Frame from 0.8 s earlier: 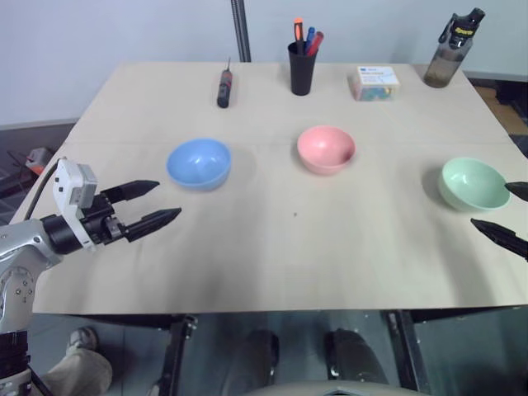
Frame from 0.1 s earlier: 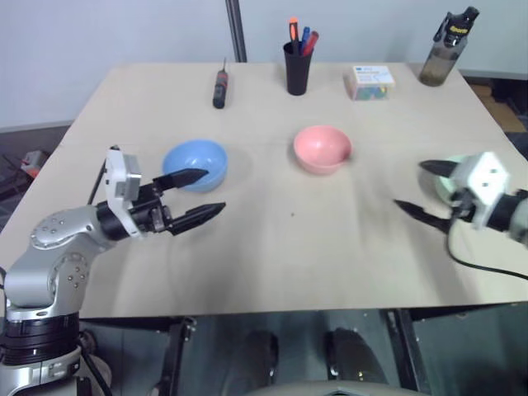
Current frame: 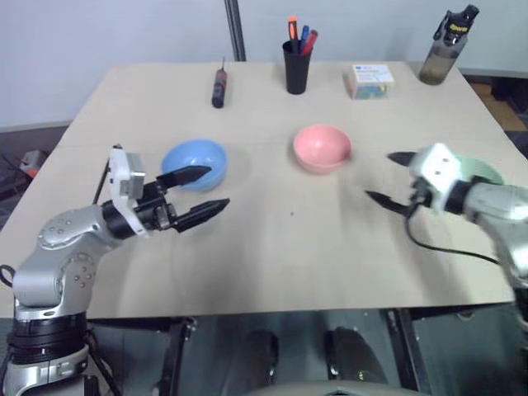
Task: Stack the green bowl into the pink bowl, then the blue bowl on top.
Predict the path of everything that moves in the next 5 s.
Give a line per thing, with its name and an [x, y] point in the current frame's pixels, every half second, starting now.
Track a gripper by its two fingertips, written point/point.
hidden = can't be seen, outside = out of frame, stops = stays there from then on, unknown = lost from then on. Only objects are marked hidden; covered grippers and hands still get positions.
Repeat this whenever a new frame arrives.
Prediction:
pink bowl: [323, 149] [323, 149] [315, 142] [305, 184] [303, 200] stops
green bowl: [473, 183] [473, 183] [473, 183] [473, 183] [473, 183] [473, 183] [476, 180] [389, 143] [326, 177] [305, 198] [304, 198]
blue bowl: [196, 163] [196, 163] [196, 163] [196, 163] [196, 163] [196, 163] [196, 163] [196, 163] [196, 163] [196, 163] [216, 157]
left gripper: [212, 168]/[230, 200] [212, 172]/[233, 203] [210, 175]/[233, 205] [220, 174]/[241, 205] [235, 171]/[253, 205] [241, 173]/[256, 207] [236, 173]/[252, 207] [220, 173]/[242, 201] [193, 171]/[222, 195] [197, 170]/[216, 187] [227, 171]/[234, 180]
right gripper: [387, 155]/[365, 191] [318, 155]/[310, 183] [308, 167]/[304, 175] [297, 190]/[295, 221] [364, 174]/[346, 208] [432, 167]/[405, 192] [449, 179]/[436, 191] [367, 162]/[359, 168] [313, 168]/[302, 194] [317, 163]/[301, 198] [347, 159]/[326, 193]

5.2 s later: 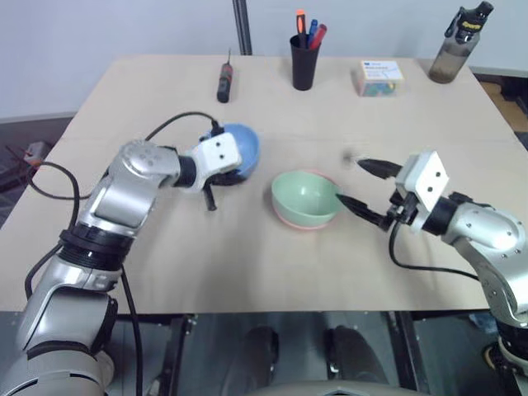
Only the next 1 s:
blue bowl: [229, 153] [298, 150] [303, 189]
left gripper: [239, 171]/[246, 177] [290, 172]/[298, 185] [288, 132]/[294, 175]
right gripper: [357, 162]/[336, 195] [396, 172]/[368, 201] [391, 181]/[365, 210]

